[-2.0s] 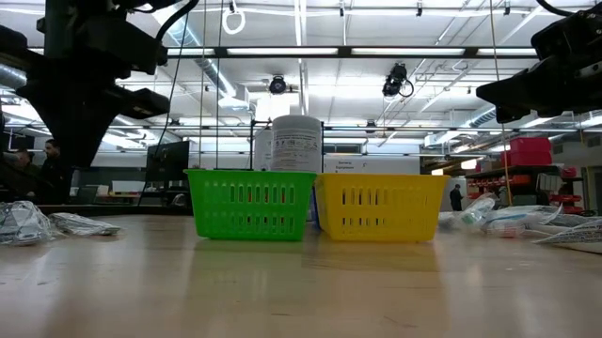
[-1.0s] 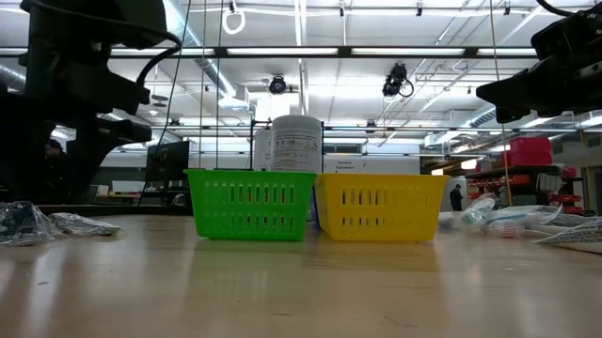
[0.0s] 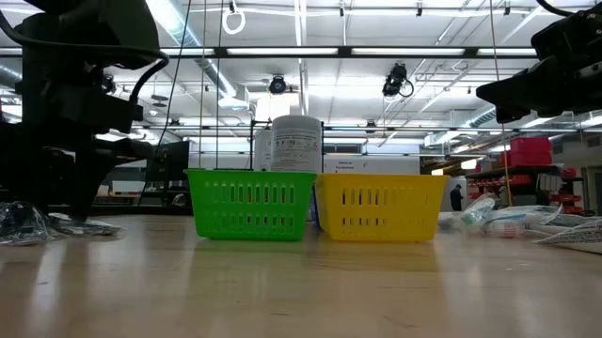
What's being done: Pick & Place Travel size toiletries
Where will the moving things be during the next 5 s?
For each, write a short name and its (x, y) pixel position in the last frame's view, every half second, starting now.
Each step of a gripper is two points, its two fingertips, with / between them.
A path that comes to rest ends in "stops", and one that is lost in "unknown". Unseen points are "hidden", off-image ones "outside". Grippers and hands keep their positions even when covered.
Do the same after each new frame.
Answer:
clear packet of cotton swabs: (84, 225) (82, 225) (80, 225) (89, 210) (113, 173) (195, 86) (248, 68) (272, 78) (279, 80) (285, 77) (305, 85)
robot's left gripper: (76, 225)/(40, 228) (76, 225)/(57, 226) (72, 225)/(56, 226) (66, 207)/(49, 207) (90, 174)/(75, 172) (172, 100)/(162, 95) (225, 79)/(219, 74) (258, 89)/(256, 86) (264, 89)/(264, 85) (264, 85)/(263, 80) (289, 99)/(290, 95)

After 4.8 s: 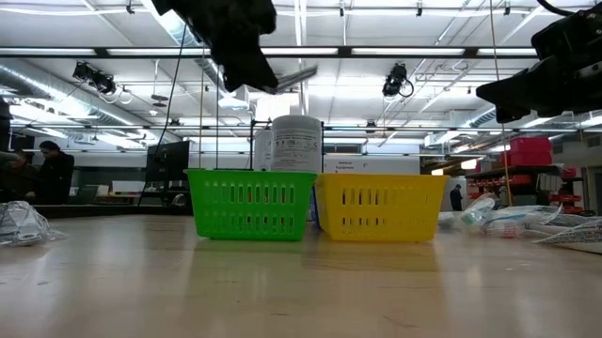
clear packet of cotton swabs: (292, 80) (324, 93) (338, 110) (341, 144) (342, 153) (342, 164) hidden hidden hidden hidden hidden
robot's left gripper: (275, 91)/(275, 86) (315, 102)/(317, 98) (321, 110)/(322, 106) (328, 158)/(330, 155) (327, 161)/(330, 157) (327, 162)/(330, 157) (325, 164)/(332, 155) (315, 127)/(317, 120) (306, 110)/(306, 108) (250, 115)/(249, 114) (172, 116)/(171, 115)

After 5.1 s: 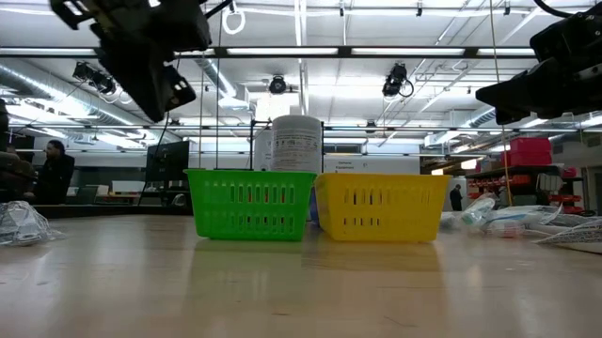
flat clear toiletry packet: (24, 225) (24, 225) (24, 225) (24, 225) (24, 225) (24, 225) (23, 225) (23, 226) (22, 226) (41, 211) (91, 173)
robot's left gripper: (157, 118)/(156, 118) (93, 130)/(91, 130) (20, 175)/(16, 175) (22, 180)/(0, 176) (35, 199)/outside (14, 230)/outside (5, 231)/outside outside outside outside outside

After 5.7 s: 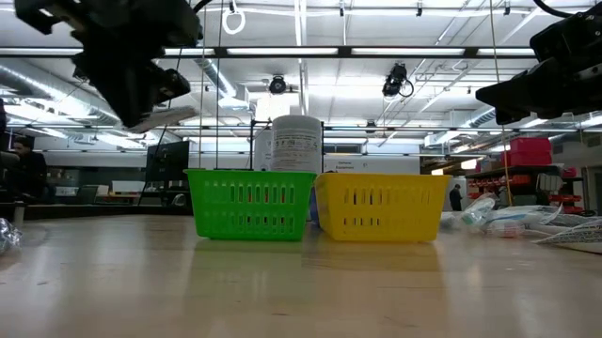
flat clear toiletry packet: (160, 119) (217, 105) (252, 86) (269, 79) (314, 91) (345, 95) (353, 100) (354, 131) (347, 163) (344, 173) hidden
robot's left gripper: (142, 129)/(132, 125) (199, 117)/(194, 113) (236, 97)/(235, 93) (255, 91)/(255, 88) (303, 102)/(303, 99) (327, 107)/(327, 104) (339, 99)/(341, 96) (339, 152)/(341, 150) (336, 165)/(339, 163) (329, 170)/(336, 165) (325, 171)/(334, 163)

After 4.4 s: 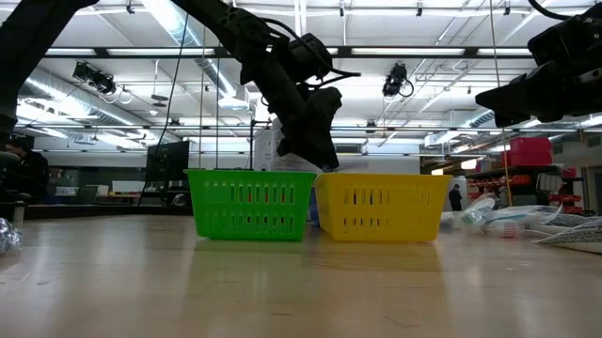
robot's left gripper: (331, 169)/(336, 165) (327, 172)/(337, 165) (309, 143)/(311, 137) (284, 140)/(283, 139) (230, 139)/(229, 138) (139, 138)/(137, 137) (67, 148)/(64, 147) (6, 158)/outside outside outside outside

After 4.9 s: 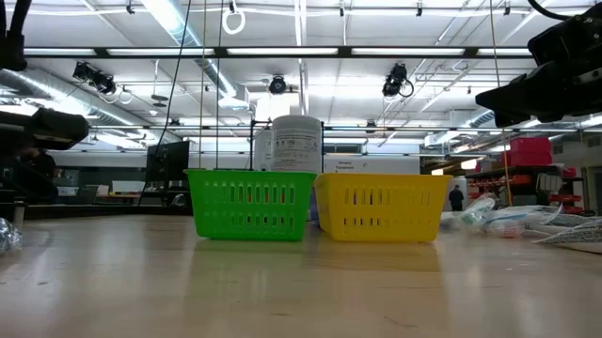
crinkled plastic-wrapped toiletry: hidden hidden hidden hidden (64, 152) (278, 107) (322, 116) (333, 148) hidden hidden hidden
robot's left gripper: outside outside outside outside (64, 158)/(44, 157) (287, 109)/(286, 107) (326, 131)/(328, 128) (334, 157)/(337, 155) (334, 154)/(339, 146) (304, 101)/(302, 95) (285, 31)/(284, 30)

